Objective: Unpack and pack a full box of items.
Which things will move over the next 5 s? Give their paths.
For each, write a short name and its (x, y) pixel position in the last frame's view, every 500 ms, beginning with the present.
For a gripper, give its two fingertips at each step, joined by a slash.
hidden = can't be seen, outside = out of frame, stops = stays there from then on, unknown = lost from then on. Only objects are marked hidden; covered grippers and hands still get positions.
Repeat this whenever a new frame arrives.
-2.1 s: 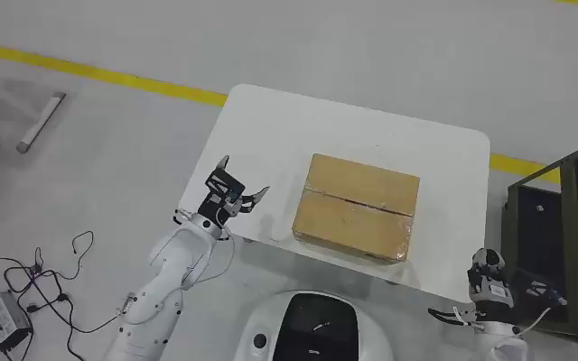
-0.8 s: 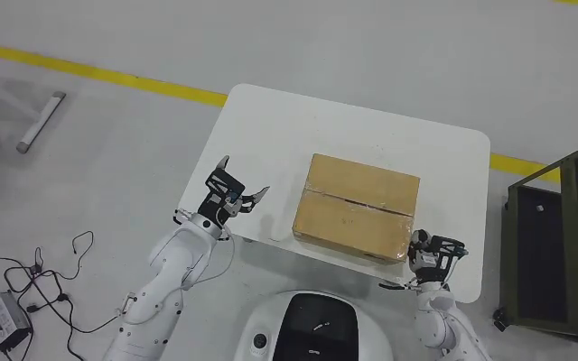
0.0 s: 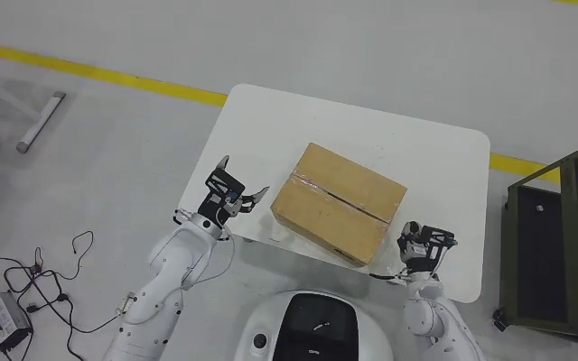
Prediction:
clear packing tape strip: (340, 199) (339, 199) (339, 199) (339, 199) (339, 199) (339, 199) (339, 199) (339, 199) (336, 196) (321, 187) (295, 176)
left gripper: (228, 155)/(269, 187) (258, 160)/(295, 199) (297, 170)/(327, 212) (331, 181)/(355, 222) (336, 184)/(360, 221) (341, 186)/(365, 221) (346, 193)/(364, 217) (348, 203)/(356, 214) (348, 200)/(354, 208) (331, 182)/(336, 187) (287, 160)/(293, 164)
right gripper: (407, 224)/(415, 223) (406, 216)/(414, 215) (432, 228)/(441, 228) (473, 251)/(482, 252) (473, 255)/(482, 256) (473, 259)/(482, 260) (472, 262)/(481, 262) (471, 260)/(480, 261) (470, 259)/(479, 260) (467, 257)/(476, 258) (464, 256)/(473, 257)

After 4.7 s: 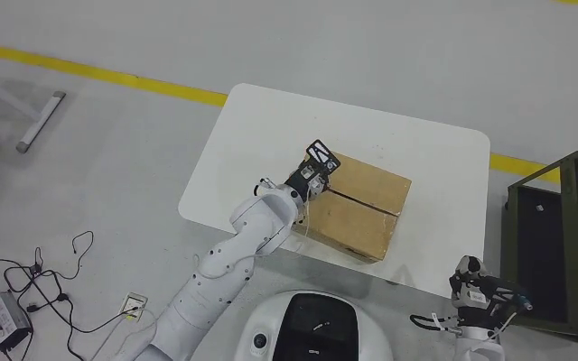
clear packing tape strip: (312, 182) (284, 171) (269, 164) (254, 160) hidden hidden hidden hidden hidden hidden hidden
left gripper: (320, 171)/(325, 176) (266, 152)/(271, 155) (241, 148)/(246, 151) (212, 141)/(236, 147) (182, 137)/(226, 144) (196, 144)/(239, 157) (236, 156)/(271, 181) (276, 169)/(304, 204) (295, 176)/(320, 217) stops
right gripper: (465, 256)/(474, 257) (463, 255)/(472, 256) (463, 255)/(472, 256) (461, 254)/(470, 255) (459, 253)/(468, 254) (452, 254)/(461, 255) (442, 257)/(451, 257) (431, 259)/(440, 259) (421, 257)/(429, 255) (412, 251)/(421, 246) (404, 244)/(415, 236)

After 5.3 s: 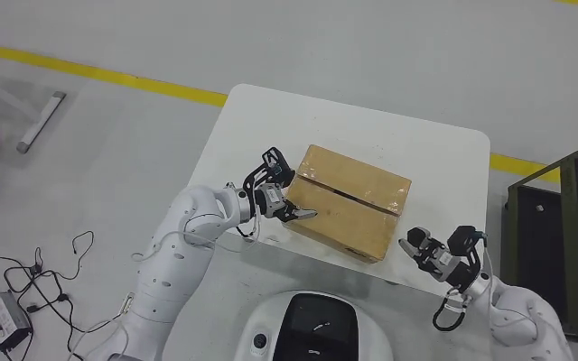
left gripper: (294, 172)/(318, 213) (294, 172)/(318, 213) (294, 172)/(317, 213) (294, 172)/(317, 213) (281, 170)/(304, 208) (274, 171)/(299, 208) (283, 181)/(305, 217) (293, 201)/(303, 219) (300, 208)/(304, 226) (300, 205)/(305, 234) (298, 198)/(305, 231)
right gripper: (399, 240)/(412, 230) (393, 235)/(403, 227) (387, 230)/(394, 224) (381, 226)/(386, 220) (379, 233)/(384, 227) (385, 235)/(390, 230) (392, 236)/(397, 232) (395, 238)/(401, 227) (417, 238)/(432, 214) (410, 217)/(418, 206) (393, 222)/(398, 217)

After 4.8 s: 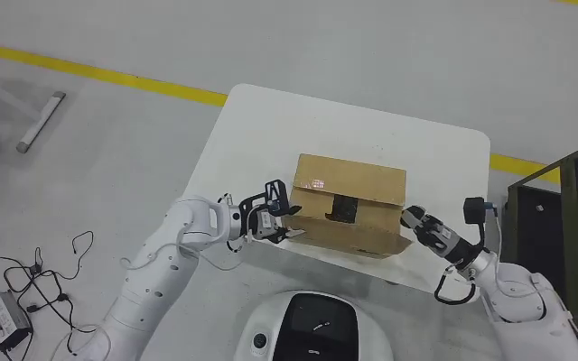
cardboard box: (347, 207) (346, 208) (342, 222) stops
left gripper: (302, 208)/(305, 232) (293, 183)/(305, 230) (281, 170)/(303, 216) (285, 170)/(307, 216) (289, 170)/(311, 217) (297, 170)/(318, 216) (310, 169)/(330, 212) (313, 171)/(331, 212) (312, 163)/(328, 204) (309, 150)/(325, 189) (307, 136)/(322, 175)
right gripper: (402, 213)/(407, 208) (380, 236)/(385, 231) (367, 257)/(371, 252) (371, 255)/(376, 250) (376, 253)/(380, 248) (393, 249)/(398, 244) (449, 239)/(457, 236) (458, 225)/(467, 223) (450, 220)/(459, 218) (450, 223)/(459, 221) (449, 227)/(459, 225)

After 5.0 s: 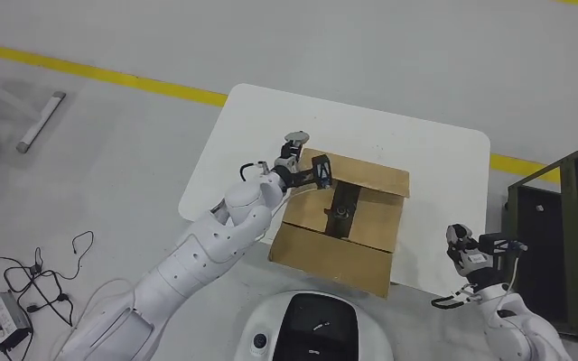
cardboard box: (341, 220) (341, 221) (341, 220) (341, 218) (340, 217) (337, 216) (333, 216) (327, 218) stops
round metal part: (341, 212) (341, 212) (341, 212) (340, 212) (338, 213) (336, 216) (330, 219) (321, 221) stops
left gripper: (307, 136)/(322, 175) (314, 118)/(325, 160) (316, 111)/(327, 154) (315, 106)/(328, 149) (309, 107)/(326, 149) (300, 111)/(322, 152) (296, 118)/(318, 160) (299, 130)/(316, 176) (301, 143)/(316, 186) (301, 146)/(317, 188) (305, 156)/(318, 198)
right gripper: (449, 227)/(459, 225) (430, 217)/(451, 207) (414, 190)/(433, 178) (405, 174)/(416, 163) (405, 170)/(412, 161) (409, 168)/(415, 161) (410, 171)/(416, 165) (406, 180)/(413, 175) (404, 186)/(412, 179) (416, 181)/(432, 171) (424, 187)/(444, 176)

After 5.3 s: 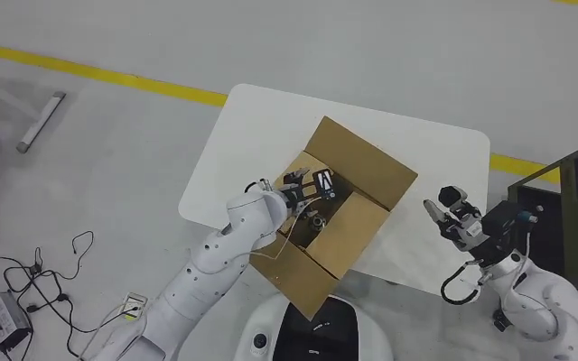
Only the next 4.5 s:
cardboard box: (324, 218) (324, 218) (315, 206) (320, 203) (333, 203) (334, 201) (333, 200) (331, 192) (342, 198) (353, 205)
clear plastic bottle: hidden hidden hidden hidden (321, 198) (324, 201) (323, 200) (319, 190) (327, 196) (335, 202)
round metal part: (318, 222) (318, 222) (312, 215) (315, 213) (328, 216) (329, 215) (328, 214) (325, 203) (335, 209) (344, 215)
left gripper: (309, 169)/(319, 211) (311, 175)/(325, 215) (306, 172)/(321, 204) (311, 165)/(317, 176) (317, 148)/(322, 154) (314, 142)/(319, 149) (312, 142)/(317, 148) (311, 139)/(314, 146) stops
right gripper: (424, 200)/(443, 190) (428, 208)/(436, 205) (423, 212)/(431, 209) (424, 216)/(432, 212) (418, 233)/(425, 229) (395, 261)/(402, 256) (388, 247)/(396, 244) (390, 216)/(397, 211) (405, 220)/(413, 216) (421, 225)/(429, 221)

